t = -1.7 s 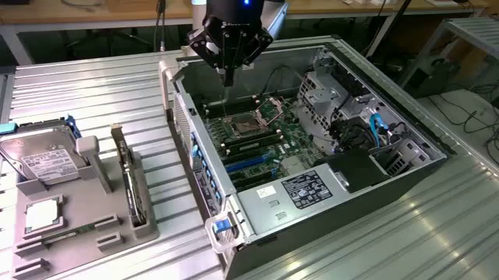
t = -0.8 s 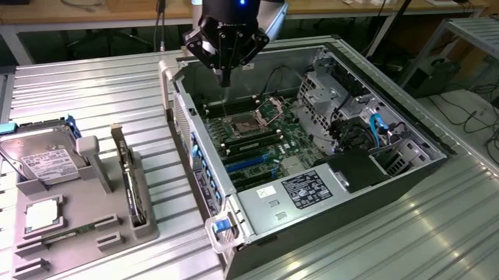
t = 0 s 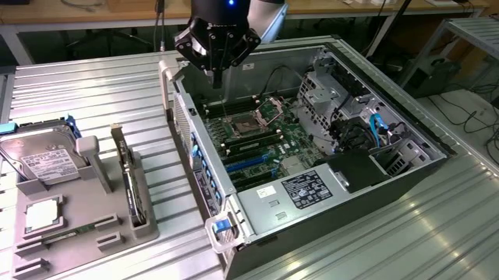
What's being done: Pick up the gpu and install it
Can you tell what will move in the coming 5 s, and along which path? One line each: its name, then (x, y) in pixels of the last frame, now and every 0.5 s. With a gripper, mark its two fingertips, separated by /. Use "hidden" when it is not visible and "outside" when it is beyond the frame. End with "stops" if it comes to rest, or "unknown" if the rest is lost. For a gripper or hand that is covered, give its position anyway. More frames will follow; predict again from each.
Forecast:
gripper: (217, 85)/(217, 85) (212, 86)/(212, 86) (208, 86)/(208, 86) (204, 87)/(204, 87) (200, 88)/(199, 88) (195, 90)/(195, 90) (189, 91)/(188, 91) (183, 93)/(183, 93) (179, 97)/(178, 97) (172, 100)/(172, 100) (162, 103)/(162, 103)

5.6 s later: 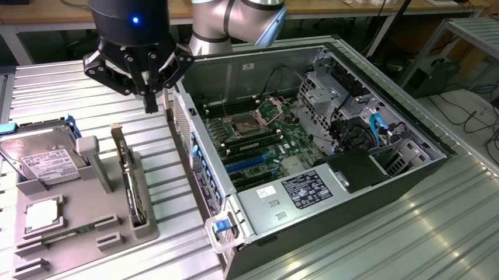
gripper: (152, 108)/(152, 108) (148, 112)/(147, 112) (144, 116)/(144, 116) (137, 119)/(137, 119) (131, 121)/(131, 121) (124, 123)/(124, 123) (117, 124)/(117, 124) (112, 127)/(112, 127) (109, 128)/(109, 128) stops

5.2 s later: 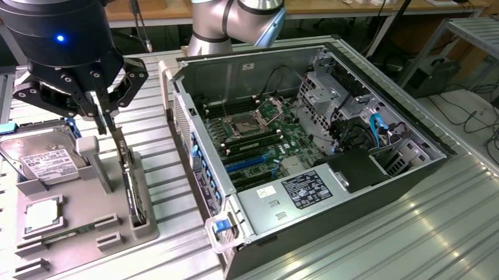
gripper: (108, 128)/(107, 128) (117, 126)/(98, 130) (125, 123)/(89, 131) (129, 123)/(84, 133) (130, 126)/(86, 137) (132, 131)/(88, 141) (133, 136)/(90, 146) (134, 140)/(92, 150) (135, 144)/(94, 154) (136, 147)/(96, 157) (137, 150)/(98, 161)

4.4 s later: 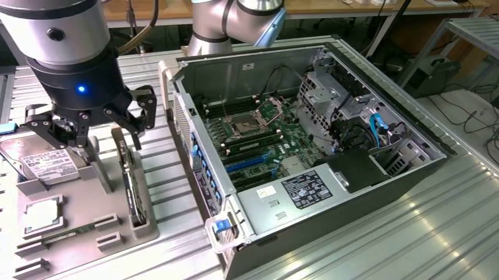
gripper: (136, 146)/(96, 156) (137, 150)/(97, 160) (138, 153)/(99, 163) (139, 157)/(101, 167) (140, 160)/(103, 171) (141, 163)/(104, 174) (142, 168)/(106, 178) (143, 171)/(107, 182) (144, 176)/(109, 186) (145, 180)/(111, 190) (146, 182)/(112, 192)

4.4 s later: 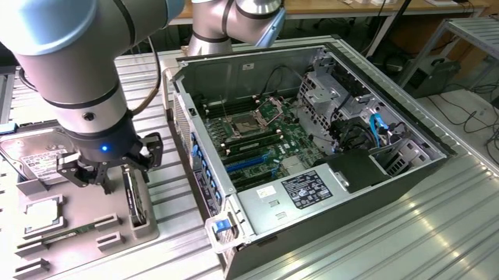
gripper: (145, 179)/(110, 189) (146, 182)/(112, 192) (146, 184)/(113, 194) (147, 186)/(114, 195) (147, 186)/(114, 196) (147, 186)/(115, 196) (145, 187)/(118, 196) (146, 187)/(118, 196) (146, 188)/(119, 196) (142, 189)/(123, 195) (142, 189)/(124, 195)

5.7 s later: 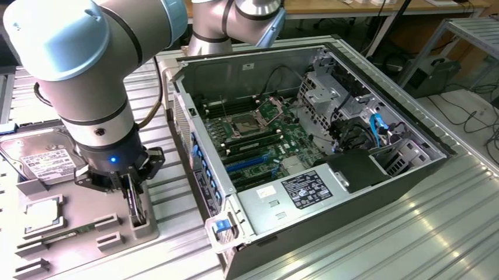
graphics card: (130, 182) (130, 182) (130, 182) (130, 182) (130, 182) (129, 180) (128, 178) (127, 175) (126, 172) (124, 169) (123, 167)
gripper: (139, 190)/(129, 194) (139, 190)/(129, 194) (139, 190)/(129, 193) (139, 190)/(129, 193) (139, 190)/(128, 193) (138, 188)/(128, 191) (138, 186)/(127, 189) (137, 184)/(126, 187) (136, 181)/(125, 184) (134, 179)/(123, 182) (133, 175)/(121, 178)

